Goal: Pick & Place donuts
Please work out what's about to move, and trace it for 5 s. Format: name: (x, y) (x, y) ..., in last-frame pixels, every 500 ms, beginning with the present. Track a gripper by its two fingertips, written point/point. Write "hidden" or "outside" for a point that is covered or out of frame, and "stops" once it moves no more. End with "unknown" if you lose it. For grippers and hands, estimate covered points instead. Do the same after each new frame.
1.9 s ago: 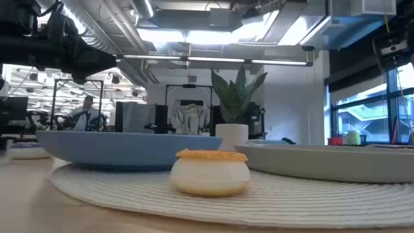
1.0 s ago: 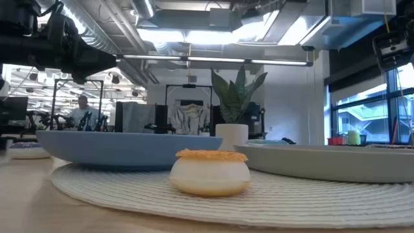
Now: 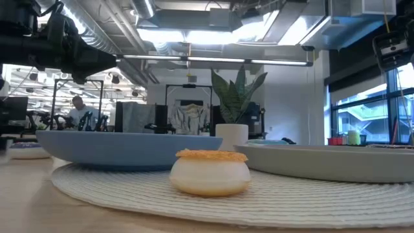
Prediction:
chocolate frosted donut: (393, 156) (393, 156) (393, 156) (393, 156) (393, 156) (393, 156) (393, 156) (393, 156) (377, 147) (335, 123) (294, 99)
robot's right gripper: outside outside (371, 8)/(351, 20) (322, 2)/(321, 12) (295, 43)/(301, 48) (317, 92)/(328, 93) (358, 121)/(376, 116) (395, 158)/outside (405, 163)/outside (365, 138)/(369, 139) (285, 94)/(289, 99)

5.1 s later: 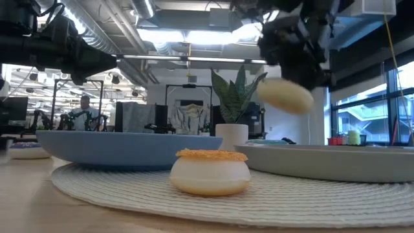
chocolate frosted donut: (285, 95) (302, 137) (302, 148) (297, 149) (293, 150) stops
blue frosted donut: (267, 147) (267, 147) (267, 147) (267, 147) (267, 147) (266, 147) (266, 147) (265, 147) (263, 142) (265, 99) (328, 104)
robot's right gripper: (285, 106)/(290, 109) (305, 153)/(311, 154) (301, 153)/(313, 156) (293, 152)/(308, 156) (279, 129)/(292, 133) (261, 104)/(272, 106) (268, 134)/(280, 135) (269, 148)/(282, 148) (268, 144)/(271, 144) (262, 98)/(264, 99) (333, 97)/(335, 99)

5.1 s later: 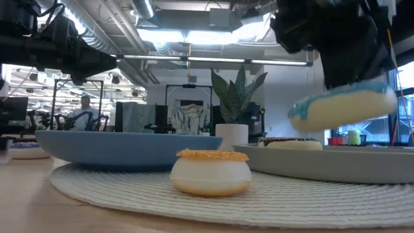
blue frosted donut: (343, 107) (358, 146) (357, 150) (357, 151) (357, 151) (357, 151) (357, 151) (357, 151) (357, 151) stops
green frosted donut: hidden hidden hidden hidden hidden hidden hidden hidden (350, 111) (352, 124) (354, 135)
robot's right gripper: (335, 109)/(338, 110) (349, 147)/(352, 148) (347, 145)/(359, 150) outside outside outside outside outside (349, 123)/(350, 123) (362, 147)/(363, 147) (365, 148)/(369, 147)

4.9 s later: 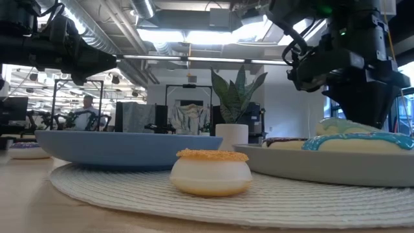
small purple frosted donut: (30, 151) (30, 151) (30, 151) (30, 151) (30, 151) (29, 150) (29, 149) (29, 147) (84, 125) (136, 131) (151, 133)
blue plate: (129, 150) (129, 150) (129, 150) (129, 150) (129, 150) (129, 150) (129, 150) (129, 150) (134, 150) (138, 150) (138, 150)
robot's left gripper: (116, 65)/(115, 60) (116, 61)/(116, 55) (102, 64)/(100, 57) (69, 105)/(68, 98) (38, 123)/(40, 119) (31, 147)/(36, 145) (27, 152)/(33, 150) (29, 151)/(31, 150) (95, 105)/(96, 105) (135, 131)/(135, 131) (153, 138)/(154, 137)
robot's right gripper: (364, 148)/(366, 148) (370, 145)/(383, 145) (336, 95)/(350, 101) (308, 84)/(321, 89) (297, 90)/(304, 92) (293, 91)/(298, 92) (291, 90)/(297, 91) (289, 90)/(294, 90) (288, 89)/(293, 90) stops

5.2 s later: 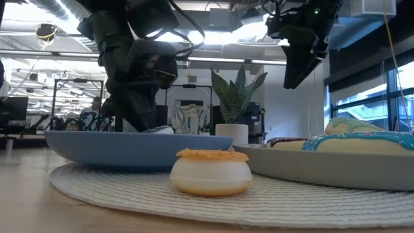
pink donut with chocolate drizzle: hidden hidden hidden hidden hidden hidden hidden hidden hidden (188, 70) (199, 38)
robot's left gripper: (152, 138)/(154, 137) (152, 139)/(155, 137) (141, 121)/(147, 116) (76, 119)/(86, 120) (70, 132)/(85, 135) (94, 134)/(111, 132) (80, 146)/(97, 146) (89, 146)/(104, 144) (105, 142)/(109, 141) (187, 67)/(188, 65) (194, 41)/(194, 39)
robot's right gripper: (285, 89)/(290, 89) (285, 89)/(290, 89) (285, 89)/(290, 89) (280, 86)/(285, 87) (275, 84)/(281, 86) (276, 84)/(282, 86) (275, 84)/(281, 86) (263, 78)/(270, 81) (250, 68)/(257, 74) (221, 44)/(230, 50) (205, 29)/(215, 37)

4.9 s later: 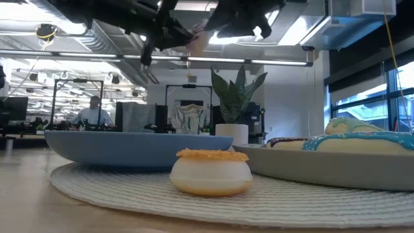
pink donut with chocolate drizzle: (199, 38) (200, 38) (209, 40) (246, 58) (267, 82) (281, 116) (273, 126) (276, 129) (284, 134) (286, 135) (279, 133)
robot's left gripper: (193, 42)/(194, 40) (194, 40)/(195, 38) (188, 47)/(192, 39) (161, 52)/(165, 40) (162, 61)/(167, 49) (160, 65)/(164, 54) (160, 65)/(163, 55) (159, 65)/(163, 56) (159, 66)/(162, 57) (155, 71)/(158, 63) (156, 70)/(158, 63)
robot's right gripper: (207, 31)/(217, 37) (204, 29)/(209, 34) (210, 34)/(210, 34) (266, 49)/(267, 51) (274, 66)/(274, 69) (284, 95)/(284, 98) (275, 110)/(276, 113) (285, 112)/(290, 123) (293, 115)/(300, 128) (298, 119)/(307, 131) (288, 112)/(298, 125)

